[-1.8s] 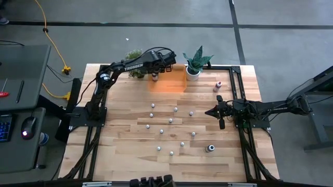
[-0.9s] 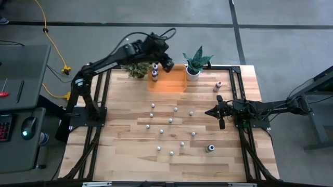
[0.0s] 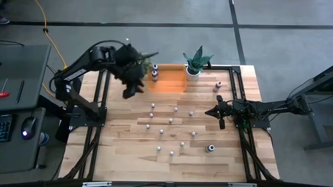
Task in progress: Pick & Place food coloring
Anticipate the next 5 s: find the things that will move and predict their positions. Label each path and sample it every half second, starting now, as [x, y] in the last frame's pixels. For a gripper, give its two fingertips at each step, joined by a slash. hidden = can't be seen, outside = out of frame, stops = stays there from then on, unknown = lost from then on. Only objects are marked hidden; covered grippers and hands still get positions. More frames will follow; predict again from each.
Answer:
robot's left gripper: [143, 87]/[143, 93] [133, 104]/[133, 111] [143, 119]/[143, 124] [146, 117]/[146, 123] [148, 121]/[148, 129] [146, 120]/[146, 128] [149, 122]/[148, 130] [149, 122]/[148, 130] [149, 121]/[149, 129] [149, 124]/[149, 128] [149, 125]/[149, 127]

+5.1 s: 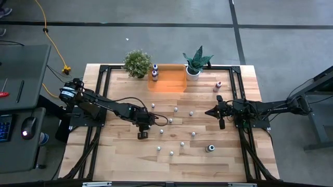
small white-capped food coloring bottle: [149, 126] [155, 126] [161, 125] [168, 121] hidden hidden hidden hidden hidden hidden hidden
robot's left gripper: [150, 126]/[150, 127] [154, 131]/[154, 132] [160, 129]/[159, 131] [168, 119]/[167, 121] [172, 93]/[172, 94] [156, 76]/[157, 77] [159, 80]/[160, 80] [155, 81]/[156, 81] stops

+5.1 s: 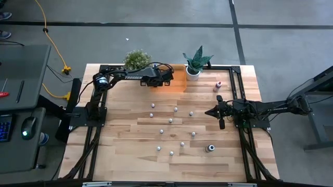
robot's left gripper: [154, 82]/[158, 82] [154, 80]/[158, 80] [159, 74]/[163, 75] [154, 84]/[157, 87] [148, 103]/[153, 109] [148, 101]/[155, 106] [150, 99]/[156, 103] [149, 103]/[156, 106] [150, 103]/[155, 107] stops

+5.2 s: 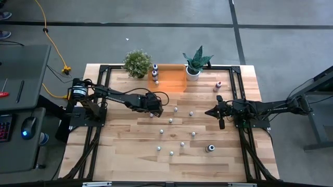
small white-capped food coloring bottle: hidden hidden hidden hidden hidden hidden [159, 118] [164, 101] [168, 87] hidden hidden
robot's left gripper: [152, 104]/[155, 106] [152, 104]/[155, 106] [153, 104]/[156, 106] [154, 104]/[155, 105] [155, 104]/[156, 104] [157, 106]/[157, 107] [159, 116]/[159, 117] [169, 105]/[169, 106] [162, 84]/[163, 84] [152, 77]/[153, 78] [155, 81]/[156, 81]

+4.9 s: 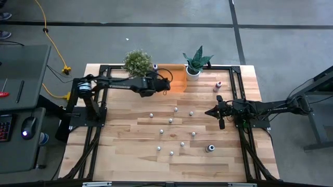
robot's left gripper: [156, 80]/[157, 80] [153, 83]/[154, 83] [154, 83]/[155, 83] [155, 85]/[156, 85] [154, 84]/[158, 85] [154, 80]/[158, 80] [156, 79]/[160, 81] [148, 104]/[149, 108] [146, 112]/[145, 116] [143, 115]/[143, 119] [145, 113]/[146, 117]

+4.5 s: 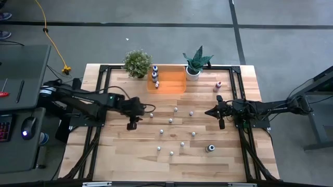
robot's left gripper: [143, 115]/[143, 119] [145, 113]/[146, 117] [144, 112]/[145, 116] [146, 112]/[146, 119] [151, 112]/[151, 119] [152, 111]/[152, 119] [152, 113]/[152, 117] [152, 113]/[152, 117] [153, 113]/[154, 118] stops

